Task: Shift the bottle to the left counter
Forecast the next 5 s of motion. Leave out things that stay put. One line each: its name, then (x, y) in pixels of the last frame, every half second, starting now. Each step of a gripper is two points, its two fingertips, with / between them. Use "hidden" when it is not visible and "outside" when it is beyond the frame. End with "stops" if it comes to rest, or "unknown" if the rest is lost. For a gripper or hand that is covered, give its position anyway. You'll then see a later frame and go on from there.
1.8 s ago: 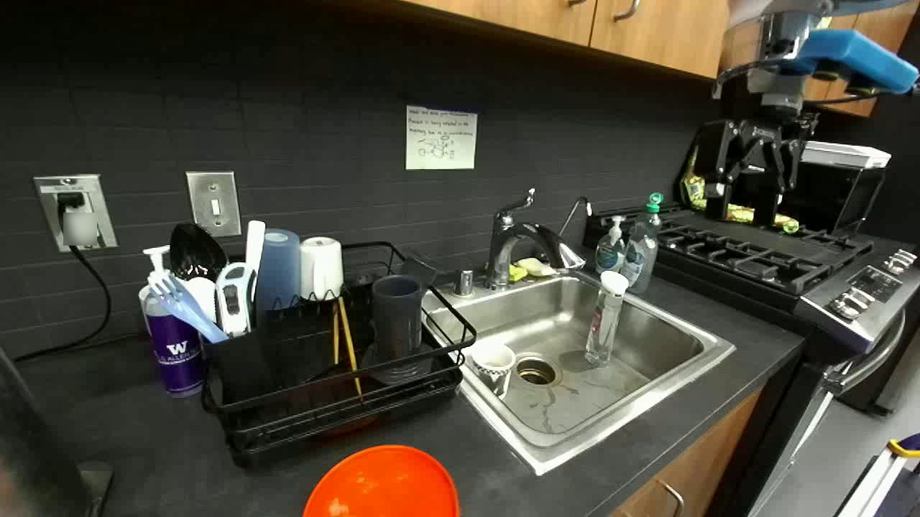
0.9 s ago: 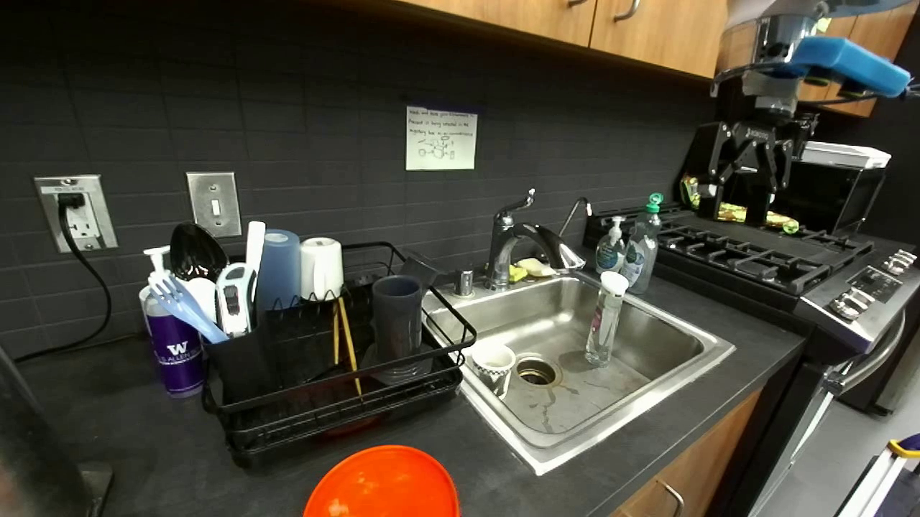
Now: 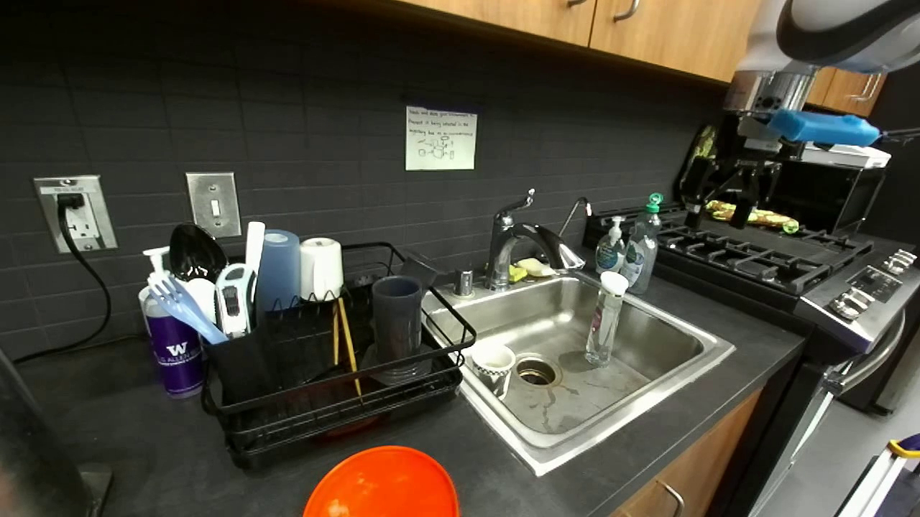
gripper: (733, 230)/(691, 230) (732, 228)/(692, 229) (735, 230)/(694, 230) (731, 233)/(691, 232) (731, 233)/(691, 232) (718, 234)/(679, 232) (696, 240)/(659, 239) (684, 244)/(649, 243) (682, 247)/(647, 247) (676, 251)/(642, 251) (669, 246)/(636, 247)

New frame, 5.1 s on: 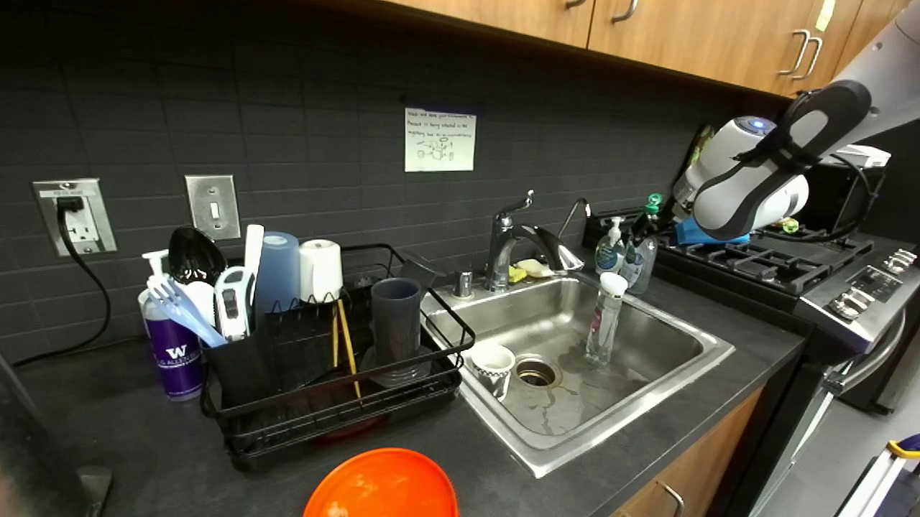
gripper: (669, 244)/(636, 244) (660, 243)/(638, 244) (651, 248)/(644, 249) (657, 248)/(646, 248) (664, 247)/(635, 246) (660, 240)/(625, 238) (664, 224)/(628, 223) (661, 234)/(628, 233) (650, 242)/(637, 241) (650, 244)/(640, 243) (661, 240)/(632, 239)

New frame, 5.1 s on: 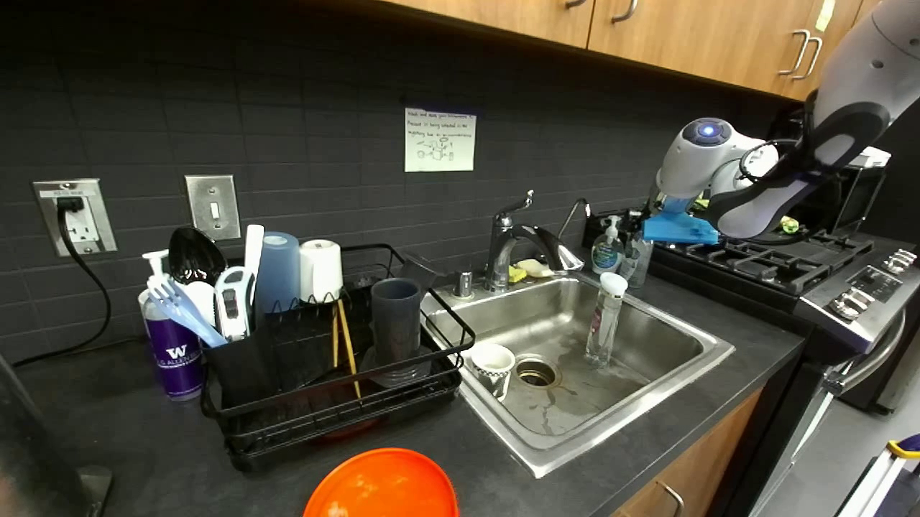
clear dish soap bottle with green cap: (638, 248) (638, 246) (638, 246) (637, 246) (640, 247) (650, 250) (658, 251) (658, 248) (657, 246) (667, 239) (673, 245)
gripper: (662, 239)/(631, 237) (665, 232)/(629, 229) (662, 231)/(626, 229) (653, 234)/(631, 233) (656, 235)/(634, 233) (666, 239)/(644, 238) (676, 240)/(652, 238) (677, 235)/(652, 233) (675, 230)/(650, 228) (684, 219)/(660, 219) (690, 224)/(666, 225)

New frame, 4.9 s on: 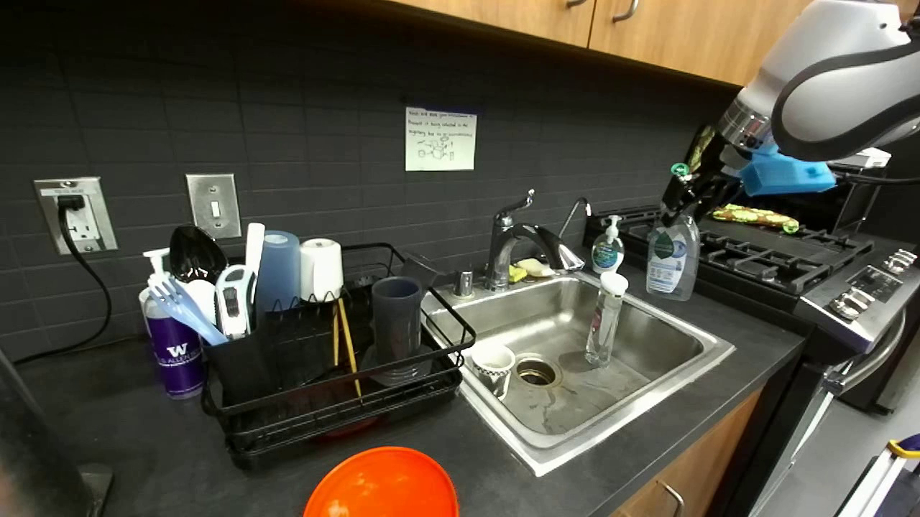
clear dish soap bottle with green cap: (673, 244) (677, 251) (674, 261) (671, 272) (663, 284) (643, 297) (611, 311) (571, 326) (537, 349) (504, 375) (481, 394)
gripper: (689, 223)/(665, 224) (690, 227)/(669, 229) (683, 234)/(665, 237) (677, 244)/(663, 249) (667, 252)/(657, 257) (647, 262)/(644, 269) (603, 273)/(603, 282) (568, 285)/(571, 300) (535, 290)/(538, 307) (499, 324)/(503, 351) (482, 352)/(489, 389)

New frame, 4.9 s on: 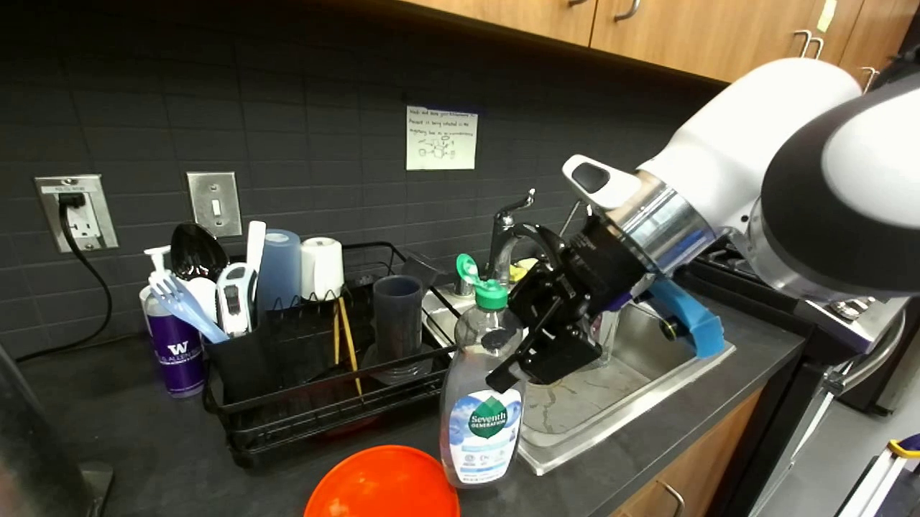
clear dish soap bottle with green cap: (483, 393) (476, 396) (473, 396) (470, 393) (467, 389) (462, 385) (458, 382) stops
gripper: (485, 349)/(491, 384) (477, 354)/(485, 393) (474, 353)/(483, 392) (471, 347)/(478, 384) (466, 351)/(475, 387) (458, 345)/(466, 385) (462, 346)/(476, 405) (466, 347)/(478, 406) (471, 353)/(483, 414) (492, 331)/(501, 381) (518, 303)/(525, 344)

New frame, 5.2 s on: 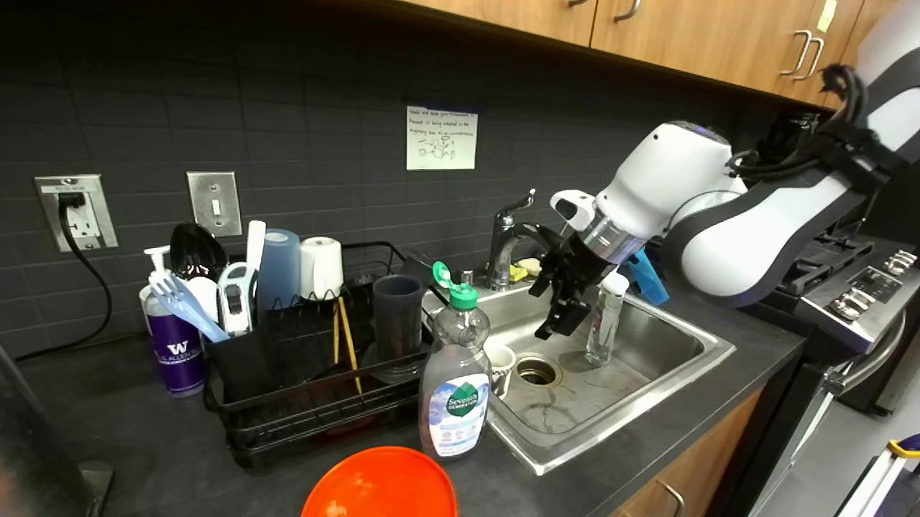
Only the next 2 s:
gripper: (532, 296)/(538, 335) (578, 286)/(579, 326) (624, 272)/(617, 311) (660, 270)/(647, 304) (693, 264)/(674, 291)

